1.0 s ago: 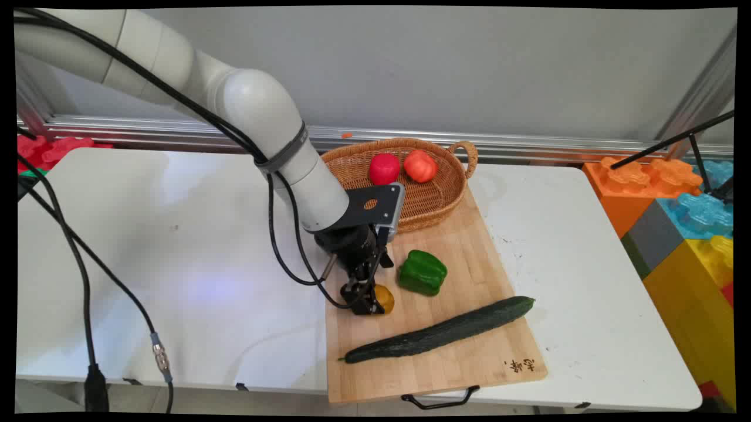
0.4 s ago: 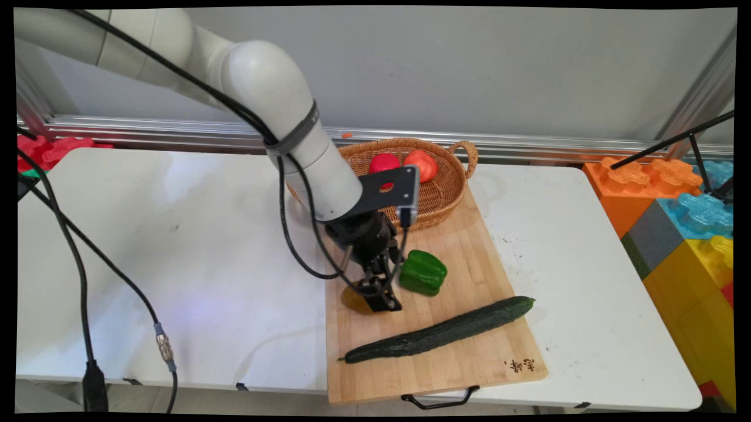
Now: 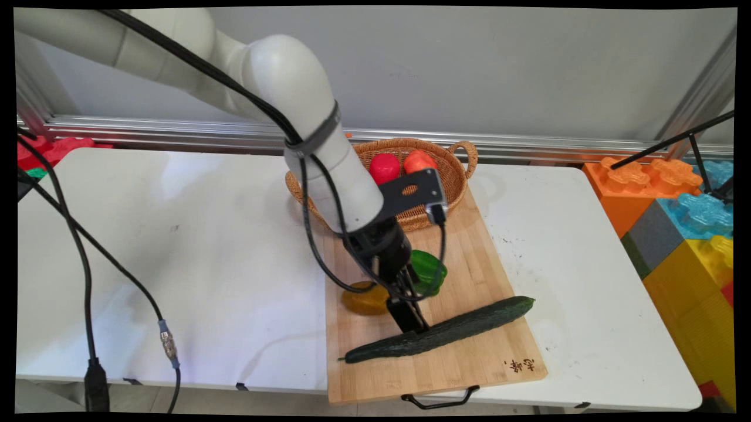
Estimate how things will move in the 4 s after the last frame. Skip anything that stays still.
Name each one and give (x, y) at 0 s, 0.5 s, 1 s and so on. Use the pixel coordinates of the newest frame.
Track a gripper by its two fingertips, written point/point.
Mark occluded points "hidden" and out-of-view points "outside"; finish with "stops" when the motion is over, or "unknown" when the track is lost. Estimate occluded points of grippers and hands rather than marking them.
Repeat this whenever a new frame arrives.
dark green cucumber: (440, 333) (440, 333) (440, 333) (441, 331) (453, 322) (476, 280) (466, 214) (442, 178) (420, 174)
black robot gripper: (418, 331)/(411, 290) (432, 345)/(419, 309) (441, 353)/(427, 320) (439, 346)/(429, 324) (451, 338)/(442, 316) (467, 296)/(459, 277) (450, 228)/(445, 211) (424, 190)/(421, 174) (404, 183)/(401, 168)

